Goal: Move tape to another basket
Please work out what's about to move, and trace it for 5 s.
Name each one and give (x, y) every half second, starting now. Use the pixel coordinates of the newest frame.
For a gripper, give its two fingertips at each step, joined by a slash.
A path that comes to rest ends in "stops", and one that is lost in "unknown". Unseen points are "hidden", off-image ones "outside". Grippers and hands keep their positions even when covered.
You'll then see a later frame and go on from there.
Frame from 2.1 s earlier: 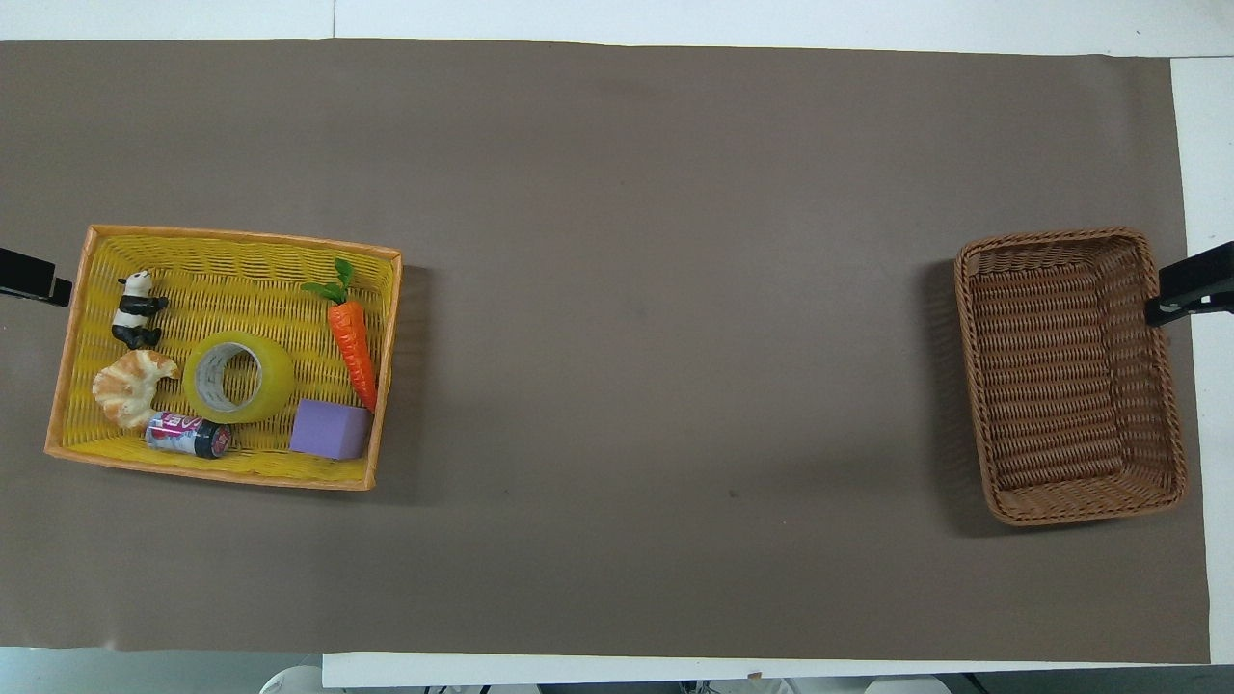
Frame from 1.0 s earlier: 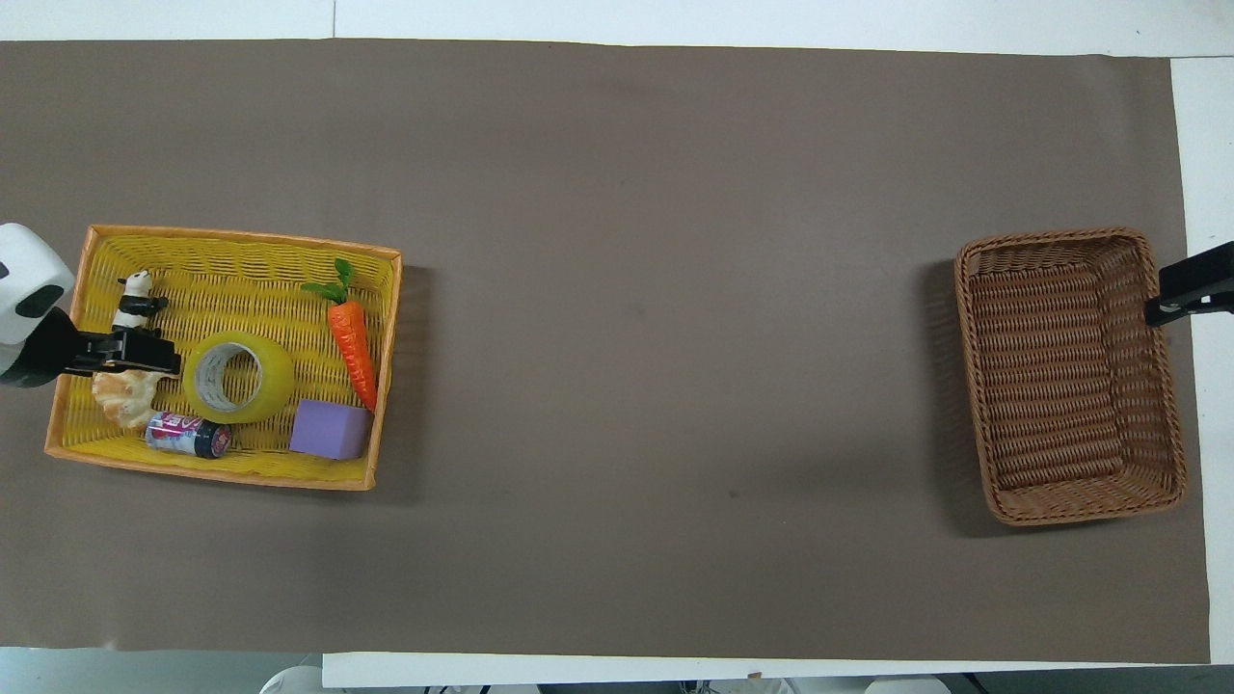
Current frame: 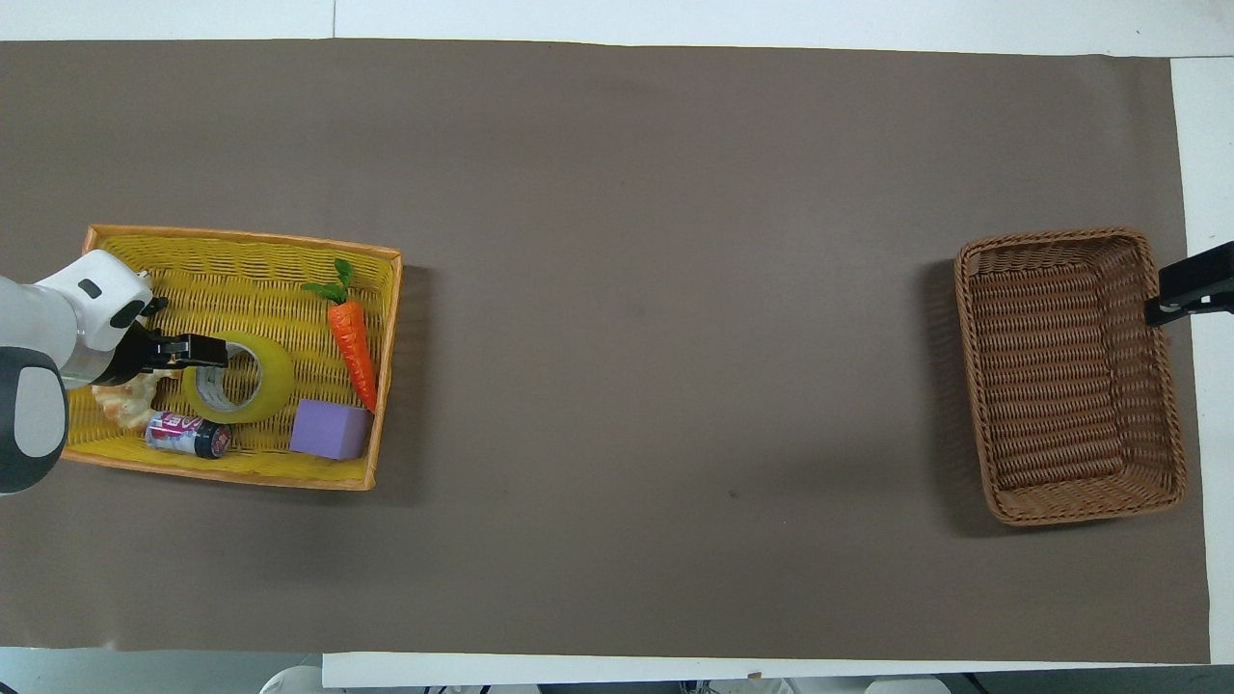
yellow tape roll: (239, 378) (239, 378) (239, 378) (239, 376) (207, 336) (371, 303) (536, 322) (553, 317) stops
robot's left gripper: (215, 357)/(145, 363) (213, 366)/(155, 372) (226, 378)/(175, 383) (214, 380)/(199, 382) (180, 340)/(163, 341) (314, 312)/(299, 318) (517, 346)/(500, 354) stops
robot's right gripper: outside/(1153, 315) outside/(1153, 315) outside/(1153, 315) outside/(1153, 315) outside/(1153, 315) outside/(1153, 315) outside/(1183, 317) (1187, 326)/(1151, 306) (899, 279)/(876, 265) (704, 293)/(670, 276) (645, 313)/(603, 291)

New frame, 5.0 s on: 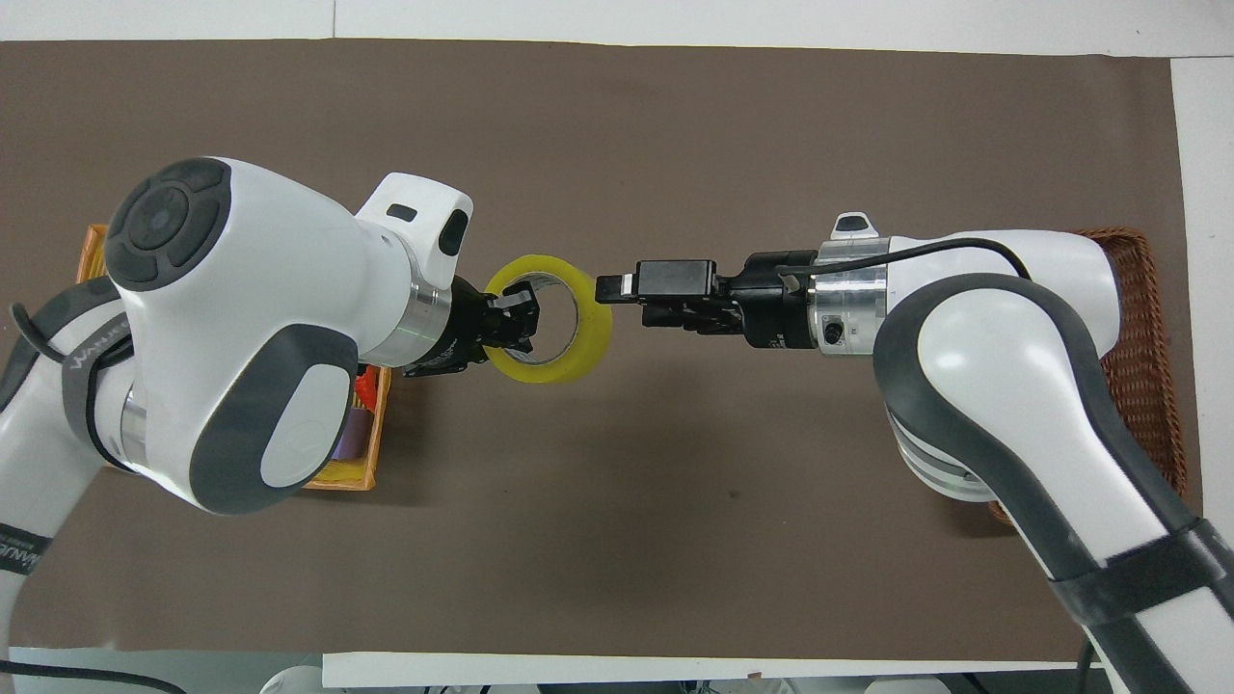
yellow tape roll: (546, 318) (546, 320) (546, 322) (544, 323) (543, 324) (576, 310) (676, 287) (935, 287) (1099, 357) (1074, 381) (1046, 383)
robot's left gripper: (518, 341)/(501, 349) (517, 344)/(500, 352) (517, 344)/(500, 353) (516, 346)/(499, 355) (515, 347)/(498, 356) (520, 339)/(487, 356) (371, 263)/(294, 317) (49, 257)/outside outside (16, 292)/outside (18, 295)/outside
robot's right gripper: (644, 314)/(601, 291) (628, 317)/(587, 290) (609, 329)/(567, 302) (606, 328)/(566, 303) (590, 324)/(565, 310) (593, 325)/(567, 310) (708, 294)/(686, 281) (993, 301)/(987, 291) (1142, 368)/(1139, 369) (1100, 383)/(1095, 385) (1077, 385)/(1068, 388)

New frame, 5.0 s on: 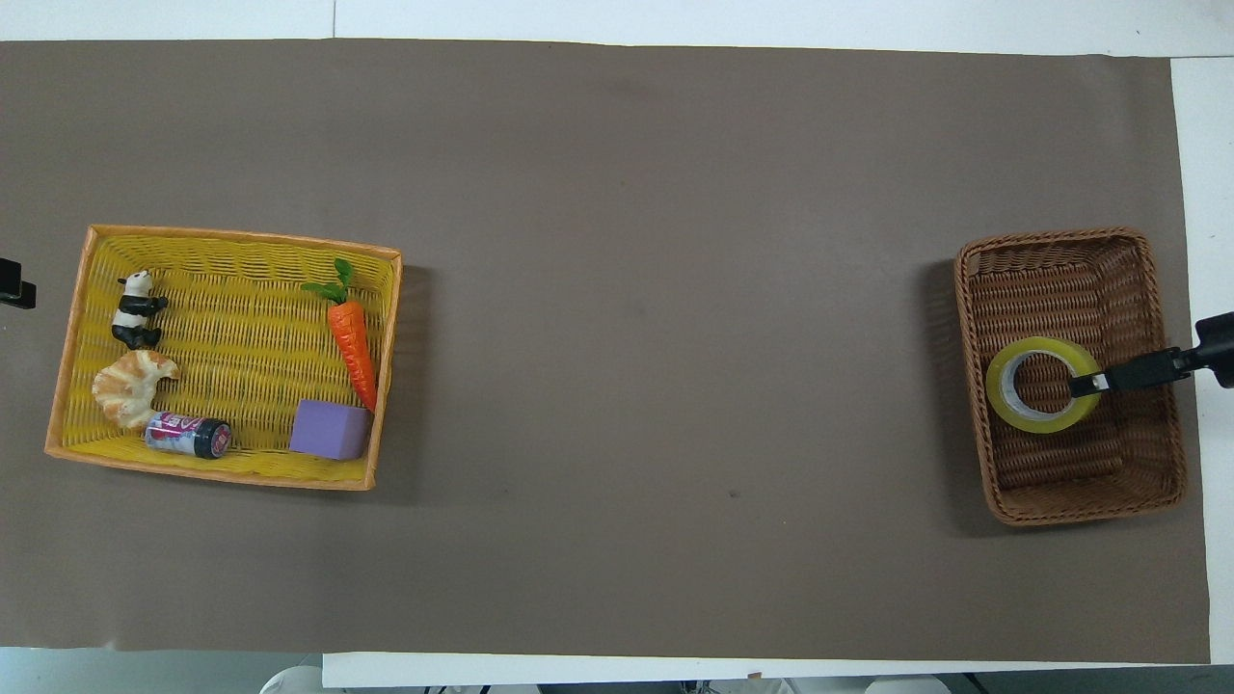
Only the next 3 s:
robot's left gripper: (16, 295)/outside (23, 295)/outside (58, 296)/outside (31, 306)/outside (51, 296)/outside stops
robot's right gripper: (1076, 386)/(1068, 388) (1096, 385)/(1080, 389) (1196, 333)/(1152, 346) (1218, 291)/(1133, 298) outside/(1195, 321) outside/(1167, 316) outside/(1179, 301)

